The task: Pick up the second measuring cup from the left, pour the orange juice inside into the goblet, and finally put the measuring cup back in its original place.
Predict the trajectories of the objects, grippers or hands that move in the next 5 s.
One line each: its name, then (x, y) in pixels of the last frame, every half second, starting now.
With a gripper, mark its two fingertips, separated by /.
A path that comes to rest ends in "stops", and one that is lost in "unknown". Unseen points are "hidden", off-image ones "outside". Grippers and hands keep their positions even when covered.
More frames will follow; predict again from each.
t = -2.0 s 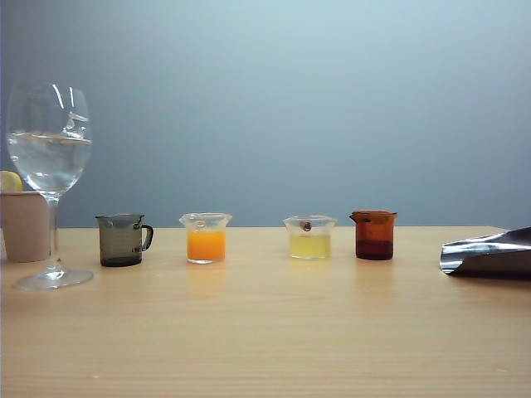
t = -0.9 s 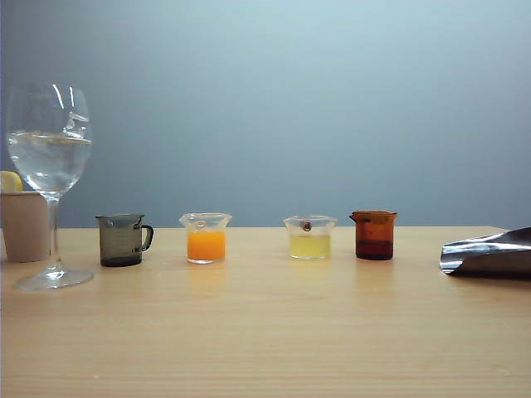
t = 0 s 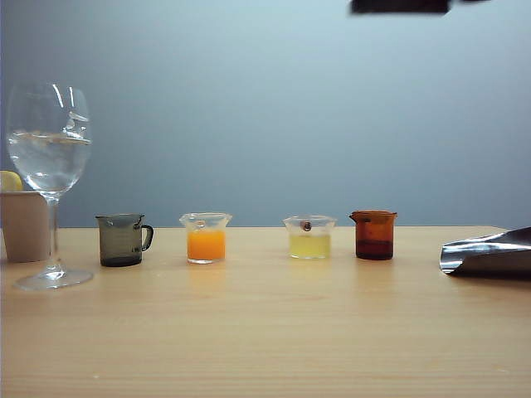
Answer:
clear measuring cup with orange juice: (206, 238) (206, 238) (206, 238) (206, 238) (206, 238) (206, 238) (205, 238) (204, 236) (202, 209) (201, 154) (183, 104)
robot's right gripper: (343, 11)/(347, 12) (246, 114)/(249, 114) (234, 184)/(238, 184) (170, 222)/(232, 224) (184, 236)/(240, 238) (172, 244)/(226, 246) (172, 243)/(223, 246) (183, 243)/(212, 245) (179, 221)/(209, 223) (176, 158)/(206, 163) (164, 112)/(194, 119)

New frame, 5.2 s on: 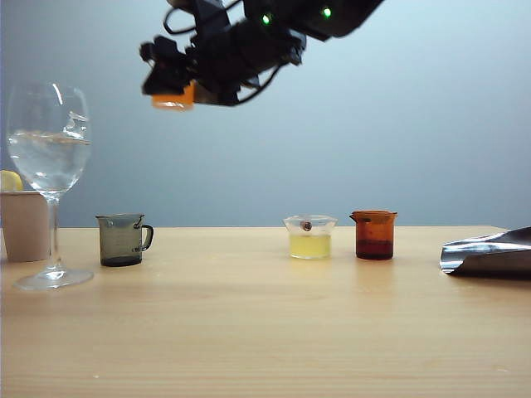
clear measuring cup with orange juice: (173, 85) (154, 70) (140, 68) (125, 72) (115, 75) (109, 73) (109, 72) (102, 69) (93, 65) (84, 61) (83, 59)
robot's right gripper: (149, 92)/(179, 99) (129, 73)/(160, 79) (115, 71)/(145, 78) (98, 85)/(128, 87) (91, 86)/(120, 85) (83, 84)/(114, 83) (83, 84)/(113, 83) (70, 75)/(101, 75) (59, 73)/(91, 72) (58, 75)/(88, 68) (60, 76)/(88, 64)

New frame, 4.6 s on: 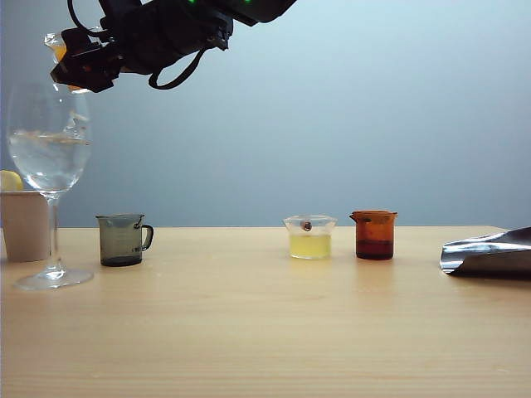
clear measuring cup with orange juice: (84, 61) (82, 59) (82, 57) (81, 55) (81, 54) (81, 53) (81, 52) (81, 52) (78, 51) (75, 50) (74, 45)
robot's right gripper: (58, 75)/(88, 66) (62, 77)/(89, 64) (65, 78)/(89, 62) (65, 78)/(88, 59) (67, 80)/(86, 57) (69, 81)/(86, 56) (72, 82)/(87, 54) (72, 83)/(85, 53) (68, 82)/(76, 49) (70, 83)/(74, 48) (72, 80)/(72, 43)

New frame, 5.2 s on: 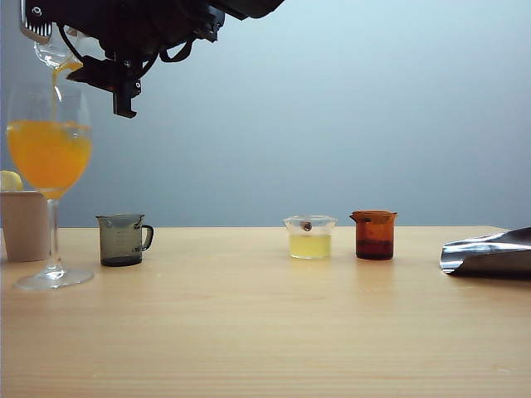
clear measuring cup with orange juice: (74, 42) (68, 42) (69, 43) (83, 46) (118, 51) (173, 57) (202, 113) (203, 159) (205, 197) (206, 229) (207, 236)
robot's right gripper: (71, 75)/(72, 37) (65, 74)/(63, 35) (67, 75)/(63, 35) (64, 73)/(68, 37) (89, 73)/(109, 51) (164, 67)/(191, 61) (183, 123)/(212, 121) (183, 166)/(215, 164) (185, 205)/(217, 204) (189, 229)/(221, 228) (193, 243)/(225, 241)

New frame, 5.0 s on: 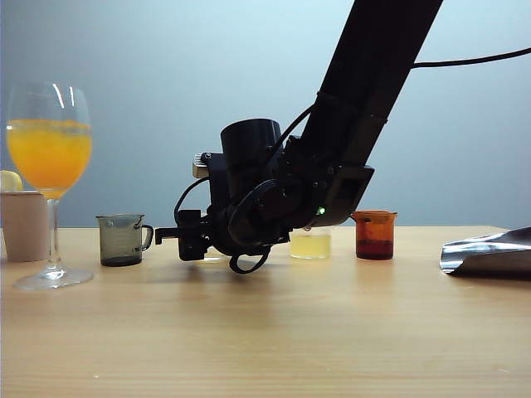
robot's right gripper: (194, 243)/(225, 241) (188, 244)/(220, 242) (180, 246)/(224, 244) (177, 240)/(225, 237) (186, 240)/(234, 235) (222, 174)/(226, 174) outside outside (487, 32)/(491, 32) (486, 37)/(490, 37) (486, 37)/(489, 37)

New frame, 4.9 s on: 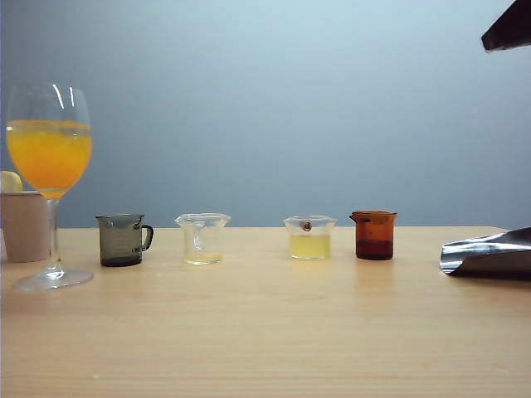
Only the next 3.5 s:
robot's right gripper: (486, 37)/(489, 37) (486, 37)/(489, 38) (486, 38)/(489, 38) (486, 38)/(489, 38) outside outside outside outside

